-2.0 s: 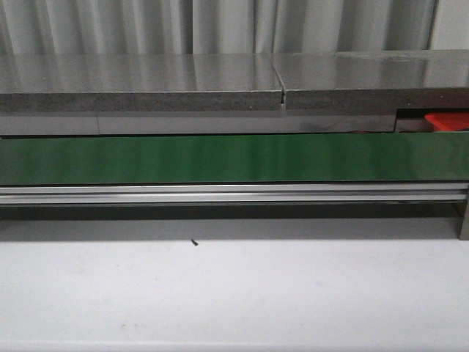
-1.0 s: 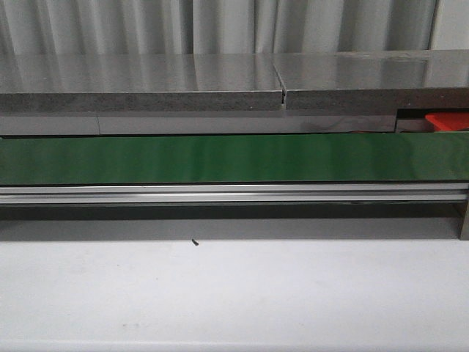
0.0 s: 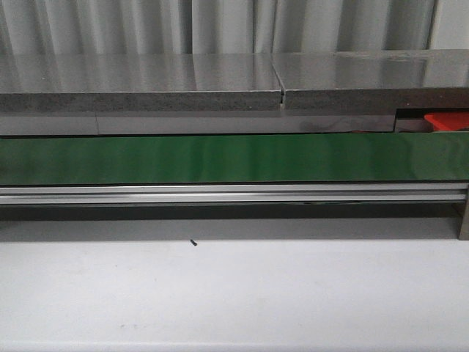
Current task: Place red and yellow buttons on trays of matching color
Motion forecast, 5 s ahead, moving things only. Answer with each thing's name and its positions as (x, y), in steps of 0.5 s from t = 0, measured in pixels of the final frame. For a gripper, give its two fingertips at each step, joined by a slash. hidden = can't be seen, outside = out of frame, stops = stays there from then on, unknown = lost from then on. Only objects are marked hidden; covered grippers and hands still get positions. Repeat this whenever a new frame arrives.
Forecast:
red push button with yellow tab: hidden hidden hidden (6, 139) (17, 133) (34, 132) (53, 131) (74, 131) (93, 131) (110, 131) (131, 130)

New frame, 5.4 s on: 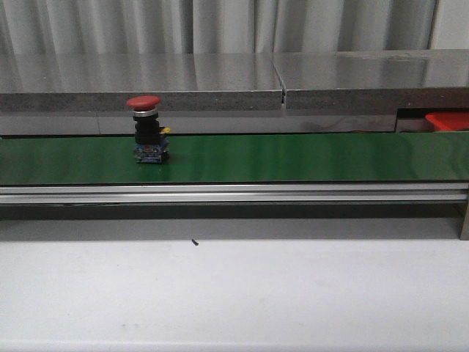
red push button with yellow tab: (148, 130) (167, 130) (190, 130) (210, 129) (230, 129) (250, 129) (271, 129) (292, 128) (313, 128) (332, 127) (347, 127)
red push button with black body: hidden hidden hidden hidden (3, 136) (11, 133) (28, 132) (48, 131) (68, 131) (86, 130) (104, 130)
robot's right gripper: outside outside outside outside outside outside outside outside (381, 86)/(434, 83) (324, 91)/(370, 90) (333, 120)/(357, 119)

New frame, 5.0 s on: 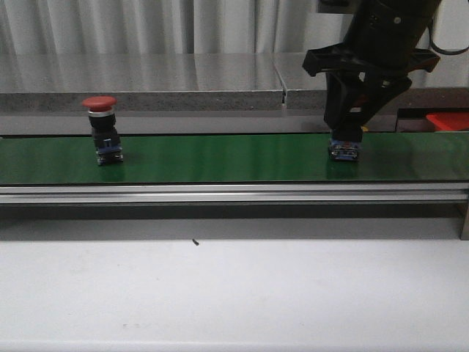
red push button with yellow tab: (347, 127) (413, 69) hidden hidden hidden hidden hidden hidden hidden hidden hidden
red push button with black body: (104, 130) (125, 130) (143, 130) (168, 129) (189, 129) (212, 129) (233, 129) (253, 128) (274, 128) (289, 128) hidden
robot's right gripper: (333, 119)/(357, 118) (450, 49)/outside outside outside outside outside outside (320, 94)/(358, 91) (273, 106)/(309, 102) (277, 126)/(298, 123) (296, 114)/(318, 112)

